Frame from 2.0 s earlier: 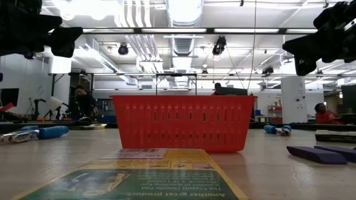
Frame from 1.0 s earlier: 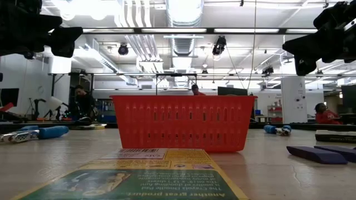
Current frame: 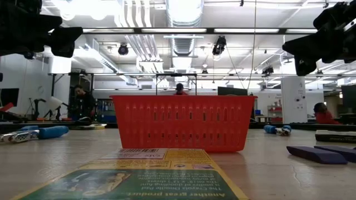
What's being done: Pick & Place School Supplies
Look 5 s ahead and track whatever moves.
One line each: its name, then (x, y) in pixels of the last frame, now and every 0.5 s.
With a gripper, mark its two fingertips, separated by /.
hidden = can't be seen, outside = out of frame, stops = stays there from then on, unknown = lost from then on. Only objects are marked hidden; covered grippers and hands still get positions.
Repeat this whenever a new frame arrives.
robot's right gripper: (285, 46)/(284, 47) (285, 46)/(284, 47) (285, 45)/(284, 47) (284, 44)/(283, 46) (276, 45)/(277, 47) (288, 58)/(291, 59) (295, 76)/(297, 77) (292, 98)/(295, 99) (287, 104)/(299, 105) (283, 119)/(296, 121) (280, 127)/(293, 129)

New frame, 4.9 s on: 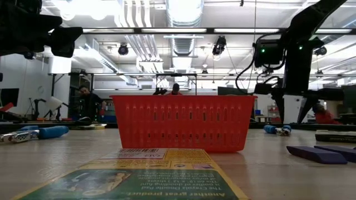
blue-handled can opener: (278, 130) (279, 130) (283, 130) (277, 126) (253, 80) (231, 52) (221, 51) hidden hidden hidden hidden
robot's right gripper: (281, 125)/(294, 127) (283, 133)/(293, 134) (285, 133)/(288, 133) (279, 127)/(282, 128) (256, 83)/(258, 84) (226, 45)/(227, 47) (207, 59)/(209, 61) (197, 80)/(199, 81) (198, 101)/(200, 102) (201, 114)/(203, 114) (202, 121)/(205, 122)

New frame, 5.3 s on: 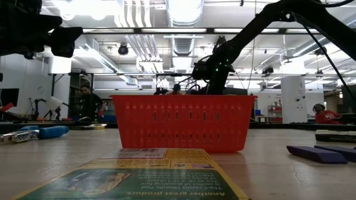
robot's right gripper: (203, 121)/(205, 122) (203, 122)/(208, 123) (200, 107)/(206, 109) (197, 68)/(200, 70) (205, 45)/(208, 48) (234, 28)/(236, 32) (259, 17)/(258, 22) (268, 10)/(266, 15) stops

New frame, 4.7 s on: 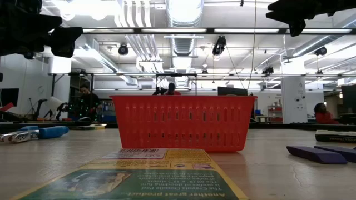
robot's left gripper: (86, 40)/(65, 31) (85, 40)/(64, 29) (84, 41)/(70, 25) (85, 36)/(78, 18) (72, 59)/(81, 41) (55, 68)/(74, 57) (29, 81)/(60, 79) (22, 97)/(55, 97) (10, 127)/(46, 124) (5, 137)/(36, 134) (9, 138)/(20, 137)

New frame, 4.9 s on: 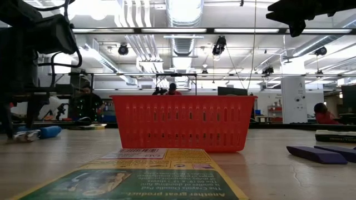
blue-handled can opener: (36, 133) (37, 131) (77, 102) (116, 53) (140, 52) (160, 58) (170, 76) (171, 92) hidden hidden hidden
robot's left gripper: (7, 138)/(23, 136) (16, 135)/(25, 134) (66, 105)/(71, 103) (108, 58)/(111, 55) (133, 55)/(135, 53) (153, 68)/(155, 66) (164, 80)/(167, 79) (162, 100)/(165, 99) (157, 110)/(160, 110) (160, 102)/(162, 101) (155, 112)/(158, 111)

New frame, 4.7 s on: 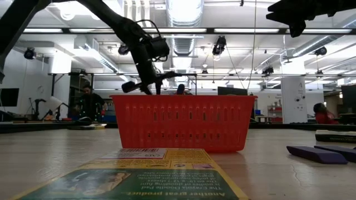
robot's left gripper: (156, 106)/(159, 105) (156, 118)/(159, 117) (156, 121)/(163, 120) (164, 94)/(171, 91) (153, 68)/(161, 66) (138, 58)/(146, 56) (132, 49)/(140, 45) (110, 32)/(116, 26) (78, 25)/(81, 16) (91, 36)/(95, 29) (106, 55)/(112, 50)

